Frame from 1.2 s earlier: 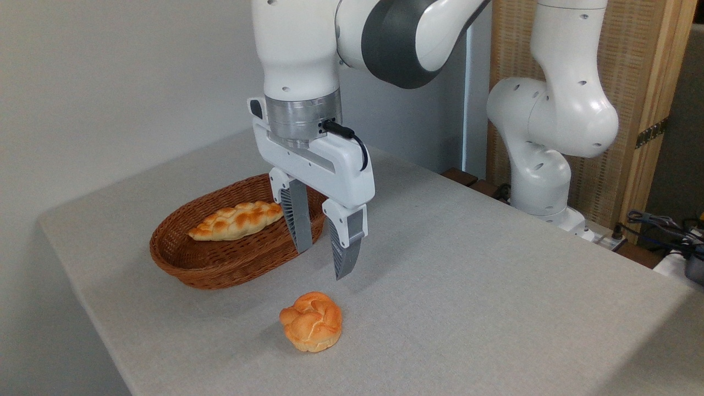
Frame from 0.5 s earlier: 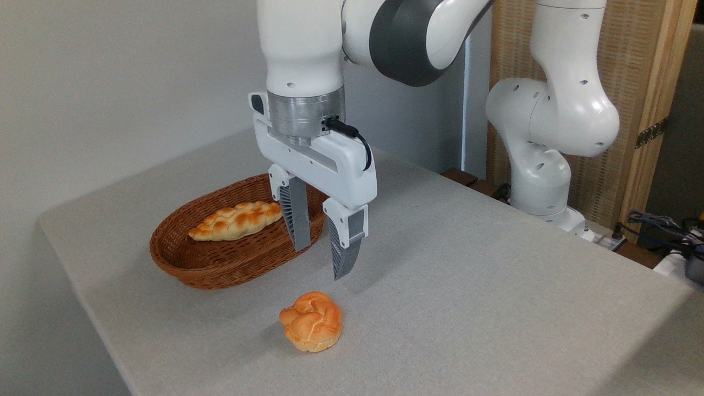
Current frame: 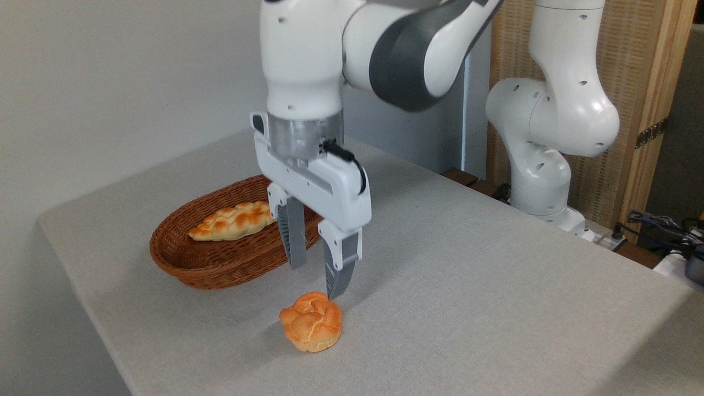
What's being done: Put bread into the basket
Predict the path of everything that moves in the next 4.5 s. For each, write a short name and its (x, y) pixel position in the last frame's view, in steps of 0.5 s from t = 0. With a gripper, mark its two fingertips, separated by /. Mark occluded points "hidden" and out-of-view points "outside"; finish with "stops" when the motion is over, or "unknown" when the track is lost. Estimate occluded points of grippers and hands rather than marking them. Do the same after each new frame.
round knotted bread roll: (311, 322) (311, 322) (308, 323) (305, 323) (278, 303) (245, 250) (236, 231) (238, 233) (246, 243) (246, 243)
robot gripper: (297, 266)/(333, 297) (304, 305)/(337, 334) (301, 309)/(329, 336) (298, 312)/(322, 338) (273, 291)/(296, 316) (241, 238)/(263, 264) (230, 217)/(255, 242) (227, 212)/(256, 239) (251, 233)/(284, 263) (285, 257)/(320, 290)

